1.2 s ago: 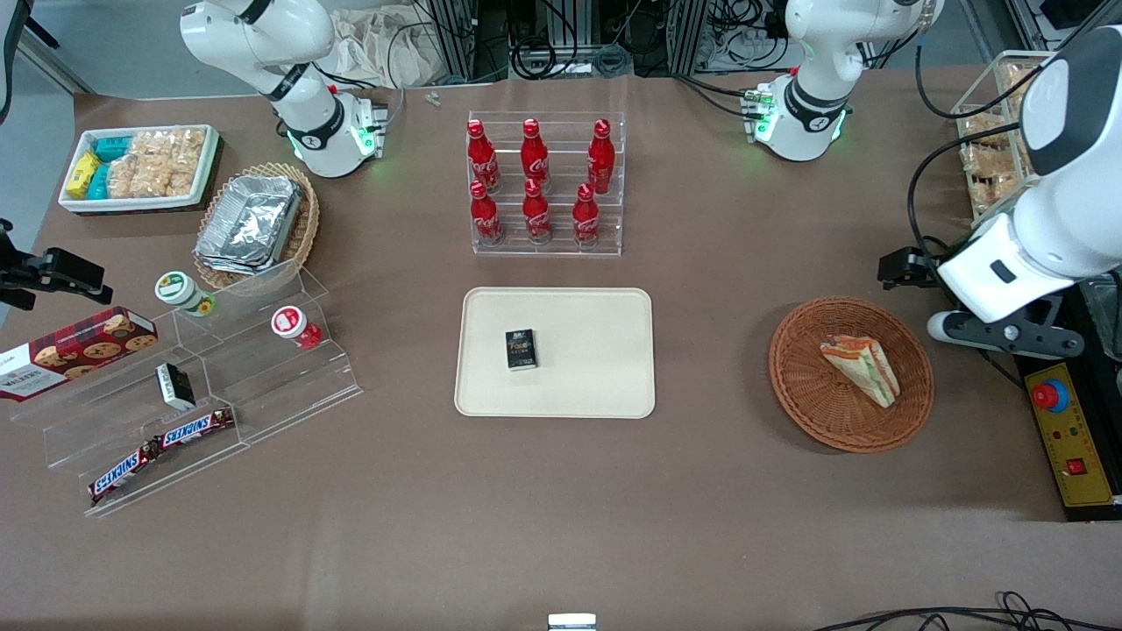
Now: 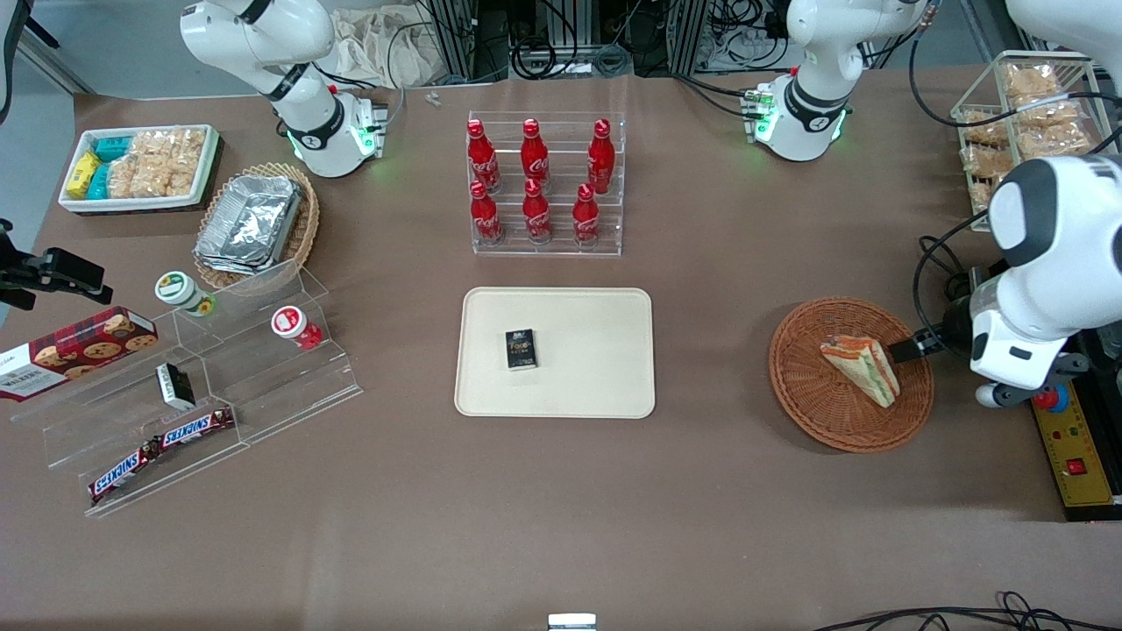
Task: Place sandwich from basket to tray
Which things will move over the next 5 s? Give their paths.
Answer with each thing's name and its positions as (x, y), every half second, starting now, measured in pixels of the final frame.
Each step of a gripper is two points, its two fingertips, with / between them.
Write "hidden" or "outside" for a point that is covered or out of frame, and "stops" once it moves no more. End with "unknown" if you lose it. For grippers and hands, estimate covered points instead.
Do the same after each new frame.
wrapped triangular sandwich: (863, 368) (863, 368) (863, 368) (863, 368) (863, 368) (864, 367) (870, 365) hidden hidden hidden (619, 354)
robot gripper: (891, 349)/(892, 358) (880, 353)/(884, 364) (870, 356)/(876, 370) (860, 360)/(869, 376) (853, 364)/(863, 381) (851, 366)/(862, 384) (837, 355)/(848, 375) (720, 348)/(727, 365) (603, 342)/(605, 355) (602, 347)/(600, 365) (609, 353)/(602, 377)

